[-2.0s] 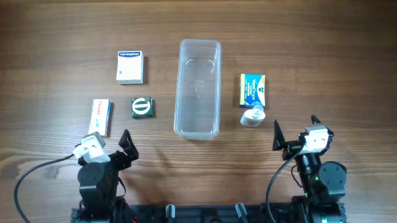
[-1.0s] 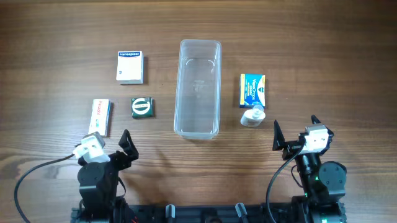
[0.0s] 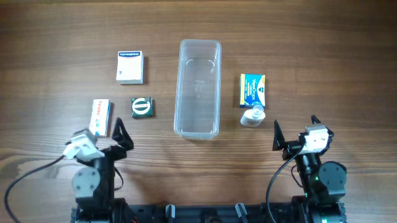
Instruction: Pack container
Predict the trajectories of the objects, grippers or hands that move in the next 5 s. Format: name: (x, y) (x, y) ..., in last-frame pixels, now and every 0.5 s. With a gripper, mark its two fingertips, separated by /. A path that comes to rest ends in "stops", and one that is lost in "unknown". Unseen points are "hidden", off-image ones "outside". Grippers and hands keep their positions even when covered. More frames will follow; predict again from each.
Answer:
left gripper: (86, 128)/(118, 118) (69, 115)/(104, 107) (87, 107)/(125, 111) (97, 111)/(132, 113) (102, 113)/(135, 114) (104, 92)/(132, 93) (117, 28)/(128, 36) (125, 31)/(135, 44) (130, 37)/(140, 44) (135, 42)/(145, 43) (135, 45)/(145, 45)

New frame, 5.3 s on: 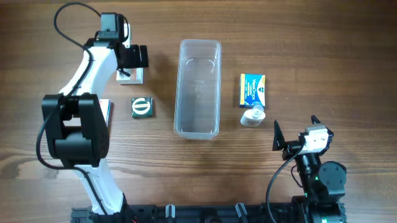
white Hansaplast box: (130, 68) (130, 68) (130, 67) (128, 66) hidden hidden hidden (200, 68) (198, 74) (197, 79) (197, 79)
left gripper: (135, 46)/(144, 46) (125, 56)/(144, 56) (117, 64)/(143, 64) (121, 63)/(146, 63) (147, 63)/(172, 63) (173, 64)/(199, 64) (188, 65)/(214, 65) (188, 68)/(214, 68) (186, 68)/(216, 69) (194, 73)/(211, 73) (201, 87)/(208, 88)

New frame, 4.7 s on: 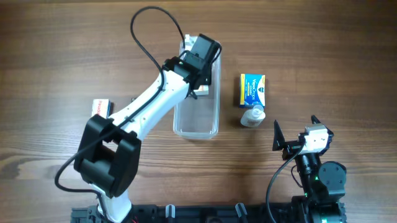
white Hansaplast box: (197, 79) (197, 79) (197, 79) (197, 78) (196, 76) (196, 75) (197, 71) (195, 71) (195, 71) (196, 72) (198, 73)
left gripper: (200, 76)/(207, 77) (202, 95)/(209, 95) (203, 96)/(210, 97) (203, 96)/(210, 97) (202, 94)/(208, 95) (200, 92)/(207, 93) (200, 88)/(207, 90) (200, 90)/(206, 92) (202, 91)/(209, 92) (205, 88)/(212, 89) (207, 86)/(215, 86)

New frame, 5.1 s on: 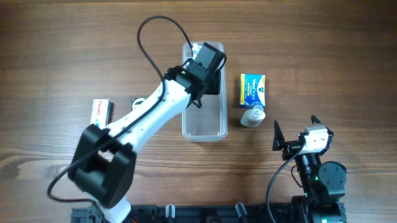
left gripper: (207, 85)/(215, 85) (192, 74)/(200, 77) (174, 63)/(182, 70) (156, 51)/(163, 62) (151, 51)/(158, 62) (140, 51)/(147, 61) stops
right gripper: (275, 120)/(313, 115) (274, 119)/(310, 115) (271, 118)/(306, 114) (269, 117)/(302, 114) (270, 96)/(305, 94) (253, 101)/(286, 99) (246, 111)/(276, 110) (242, 115)/(270, 113) stops

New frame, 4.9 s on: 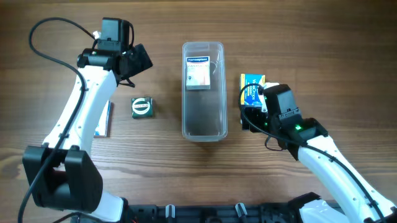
small white bottle: (253, 116) (253, 116) (253, 116) (253, 116) (253, 116) (254, 116) (254, 115) (254, 98) (235, 86) (217, 107) (208, 121)
left gripper: (142, 51)/(150, 63) (142, 51)/(150, 63) (142, 51)/(150, 63) (142, 51)/(150, 63) (142, 51)/(150, 63) (142, 51)/(150, 63) (142, 51)/(150, 63) (127, 47)/(136, 58) (122, 46)/(131, 57) stops
right gripper: (243, 115)/(269, 113) (243, 115)/(269, 113) (246, 114)/(267, 113) (245, 113)/(266, 111) (249, 111)/(265, 109) (251, 110)/(264, 108) (251, 109)/(264, 108) (251, 91)/(266, 89) (234, 79)/(251, 76) (213, 102)/(228, 96) (200, 117)/(215, 109)

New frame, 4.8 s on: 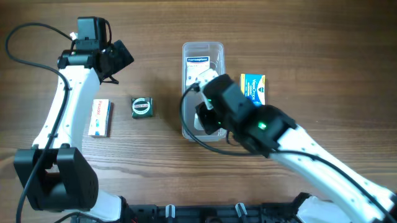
small white bottle: (207, 120) (210, 122) (211, 123) (212, 125) stops
right gripper: (200, 116)/(214, 108) (200, 118)/(215, 111) (201, 120)/(216, 112) (201, 121)/(216, 114) (198, 123)/(216, 115) (199, 124)/(216, 116) (200, 124)/(216, 116) (196, 124)/(219, 115) (195, 120)/(220, 109) (211, 100)/(237, 93) (227, 80)/(255, 75)

